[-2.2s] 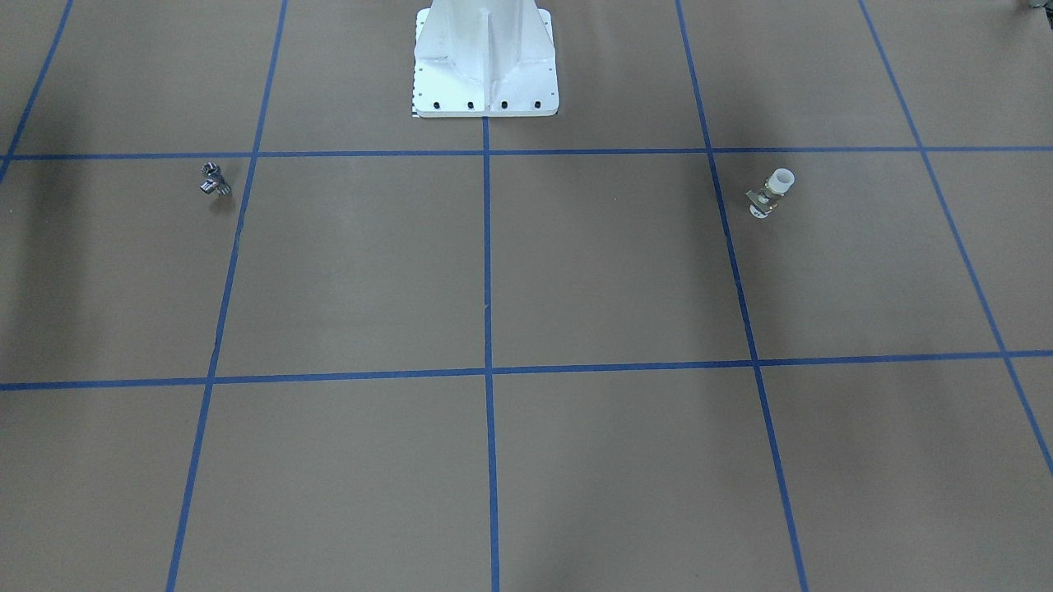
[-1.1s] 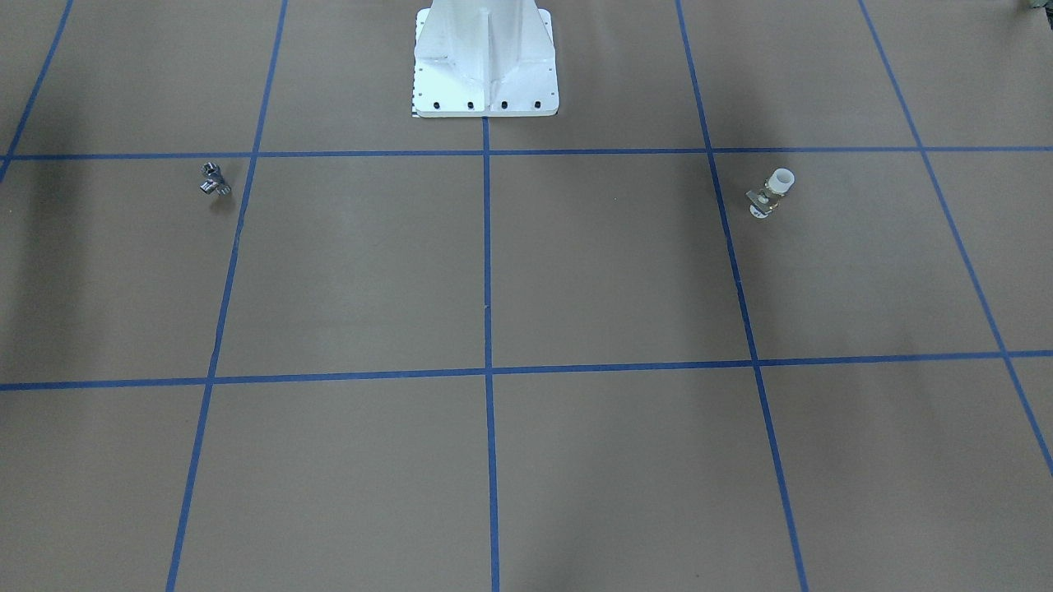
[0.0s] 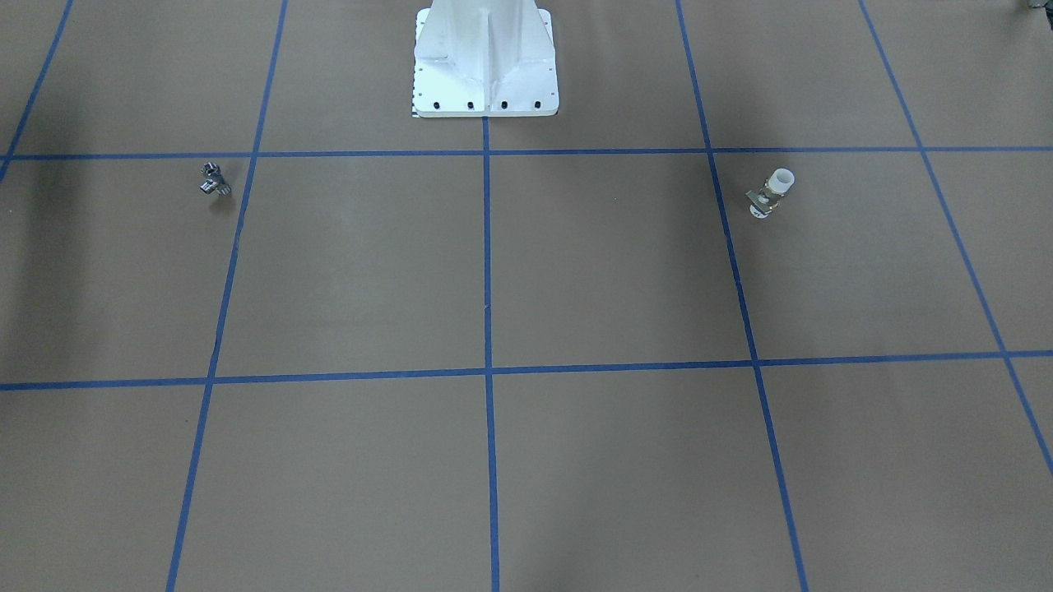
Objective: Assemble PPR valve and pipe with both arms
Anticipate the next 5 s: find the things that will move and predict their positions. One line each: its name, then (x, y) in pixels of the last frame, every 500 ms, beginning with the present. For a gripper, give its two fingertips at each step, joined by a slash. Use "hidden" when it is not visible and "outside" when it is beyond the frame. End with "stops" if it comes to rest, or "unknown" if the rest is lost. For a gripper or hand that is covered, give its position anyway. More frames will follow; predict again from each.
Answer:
white and brass PPR valve: (770, 194) (770, 194) (770, 194) (770, 194) (770, 194) (770, 194) (770, 194) (770, 194) (748, 196) (716, 200) hidden
robot's left gripper: outside/(1041, 164) (991, 184)/(934, 178) (870, 175)/(813, 172) (831, 174)/(775, 171) (816, 183)/(762, 180) (809, 186)/(762, 184) (802, 187)/(766, 185) (802, 186)/(767, 185) (793, 184)/(769, 183) (754, 183)/(733, 183) (656, 201)/(632, 201)

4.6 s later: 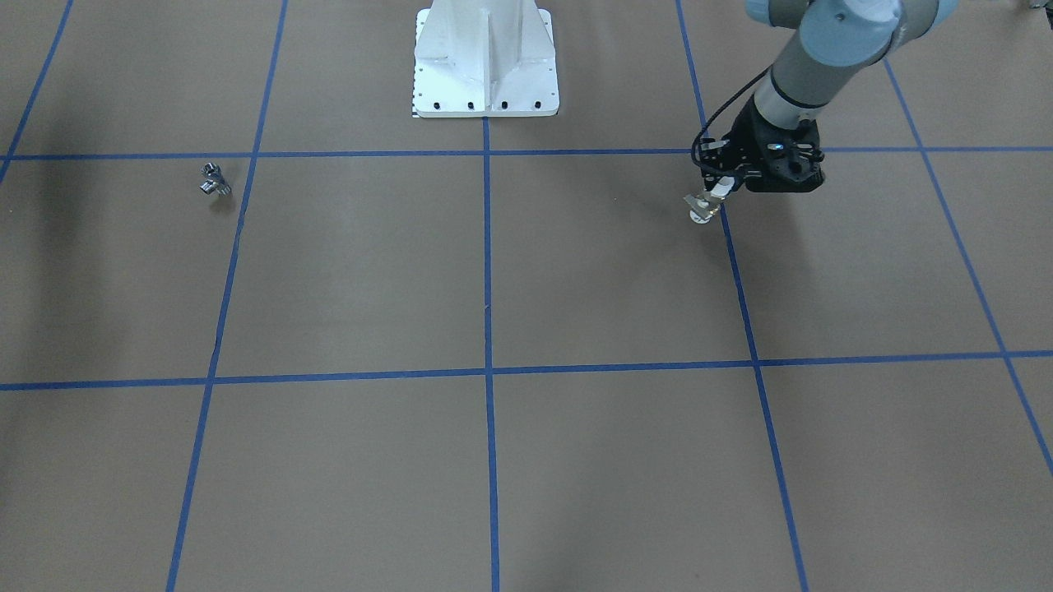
white and brass PPR valve: (709, 201) hidden hidden hidden hidden hidden hidden hidden (480, 301) stops
robot's left gripper: (734, 186)/(712, 186) (630, 213)/(606, 214) (527, 281)/(502, 284) (498, 311)/(472, 313) (497, 316)/(472, 319) (499, 315)/(474, 317) (501, 311)/(477, 314) (507, 300)/(483, 302) (506, 293)/(482, 295) stops

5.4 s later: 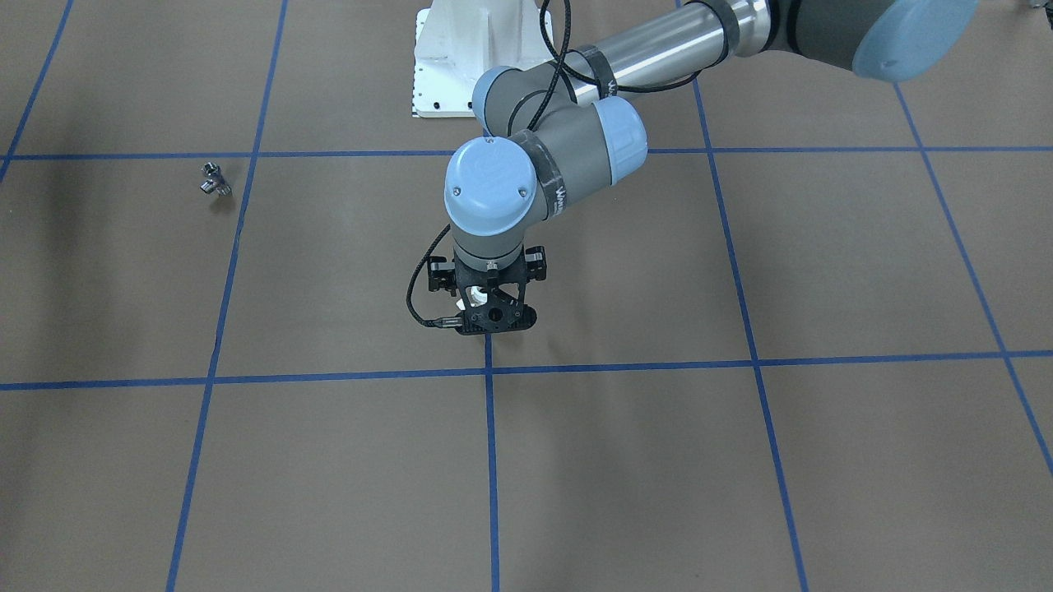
robot's left gripper: (518, 283)/(460, 288) (554, 227)/(490, 230) (648, 192)/(583, 191) (698, 200)/(632, 196) (711, 208)/(645, 205) stops
robot's right gripper: outside outside (72, 212)/(4, 226) (139, 193)/(81, 196) (211, 164)/(155, 162) (231, 154)/(177, 153) (238, 160)/(187, 159) (235, 166)/(197, 165) (233, 167)/(204, 167) stops

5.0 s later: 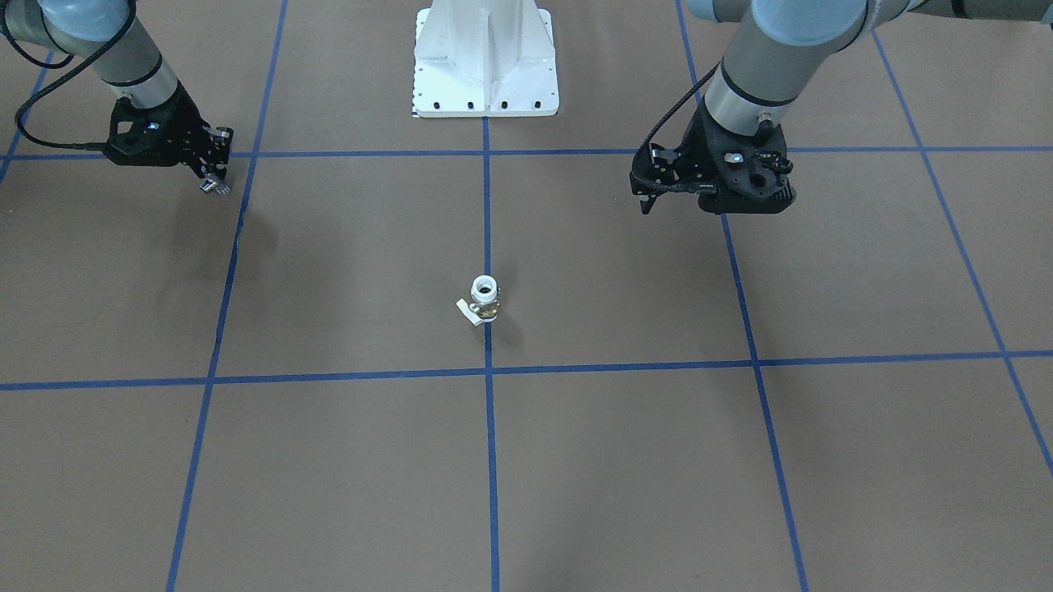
small chrome pipe fitting: (214, 179) (266, 204) (322, 228) (413, 251) (485, 270) stops
robot's left gripper: (714, 209)/(648, 207) (715, 209)/(649, 206) (750, 216)/(683, 210) (799, 234)/(731, 225) stops
robot's right gripper: (231, 173)/(210, 173) (235, 177)/(220, 177) (341, 218)/(323, 216) (458, 245)/(440, 240) (500, 268)/(482, 263) stops

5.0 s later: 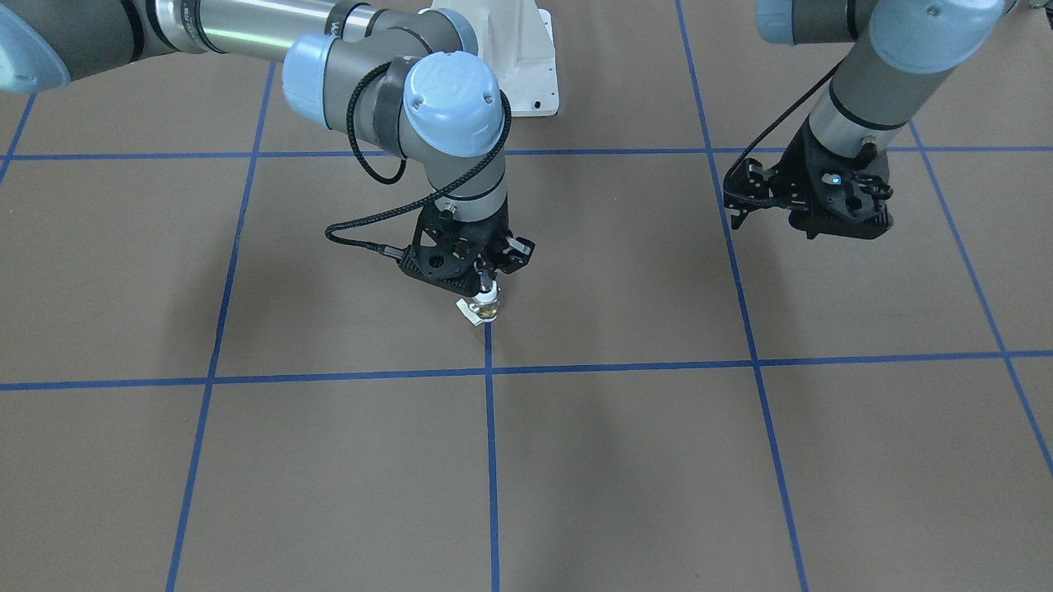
robot's left gripper: (807, 232)/(738, 222) (806, 232)/(737, 222) (806, 232)/(736, 222) (802, 228)/(733, 219) (802, 226)/(733, 217) (801, 223)/(732, 214) (799, 222)/(730, 213) (799, 222)/(730, 212) (808, 213)/(738, 203) (896, 196)/(821, 185) (1009, 179)/(929, 164)
robot's right gripper: (496, 270)/(478, 264) (495, 270)/(478, 264) (495, 272)/(478, 265) (491, 274)/(474, 268) (492, 278)/(475, 272) (494, 277)/(476, 271) (499, 278)/(471, 268) (515, 280)/(455, 259) (479, 260)/(418, 242) (345, 235)/(282, 225) (176, 218)/(104, 215)

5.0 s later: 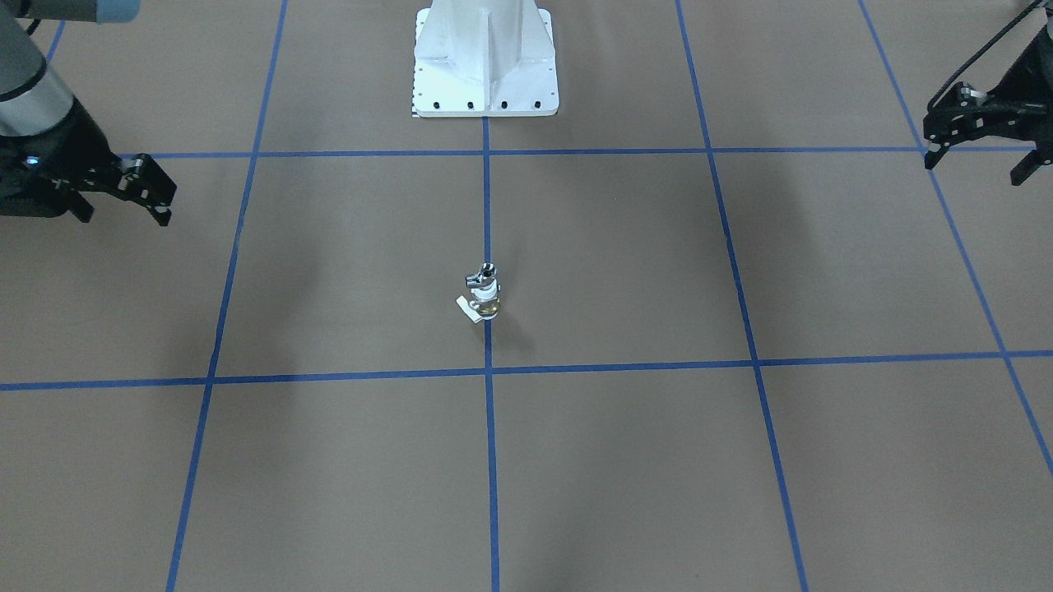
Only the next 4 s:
robot's left gripper: (1012, 179)/(932, 164) outside/(983, 149) outside/(995, 150) outside/(1044, 162) outside outside outside outside outside
robot's right gripper: (171, 218)/(100, 214) (35, 209)/outside outside outside stops

